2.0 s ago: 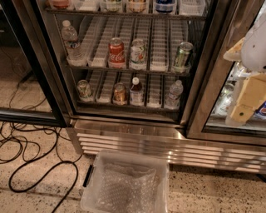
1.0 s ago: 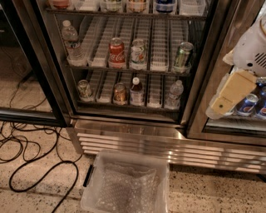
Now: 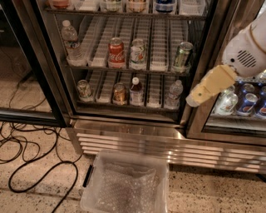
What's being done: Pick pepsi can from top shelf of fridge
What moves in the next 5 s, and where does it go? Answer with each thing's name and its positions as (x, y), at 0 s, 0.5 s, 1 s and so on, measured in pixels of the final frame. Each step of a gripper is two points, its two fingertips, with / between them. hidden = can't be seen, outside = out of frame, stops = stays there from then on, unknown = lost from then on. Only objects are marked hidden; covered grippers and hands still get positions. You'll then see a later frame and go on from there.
robot gripper: (190, 102)/(226, 59) (175, 79)/(215, 48) (167, 67)/(208, 40) (162, 60)/(203, 35) (159, 49)/(199, 29) (158, 36)/(196, 21) (157, 23)/(194, 14) (149, 13)/(186, 8) (148, 4)/(182, 2) (148, 1)/(180, 1) (148, 1)/(179, 0)

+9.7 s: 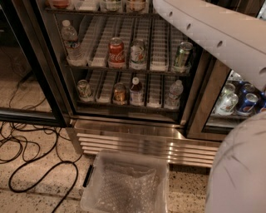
blue Pepsi can: hidden hidden hidden (167, 0) (171, 0) hidden hidden (166, 4) (160, 18) (152, 35) (138, 55)
robot gripper: outside outside outside outside outside outside outside (154, 0)/(177, 12) (149, 9)/(173, 24) (139, 25)/(164, 42) (124, 45)/(150, 62)

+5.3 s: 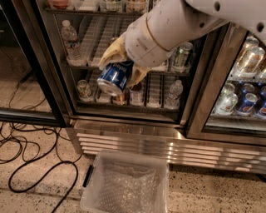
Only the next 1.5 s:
blue Pepsi can: (116, 76) (98, 91) (91, 110) (84, 128)
robot gripper: (101, 67)/(128, 84) (82, 82)/(111, 100) (76, 100)/(104, 117) (70, 119)/(98, 134)

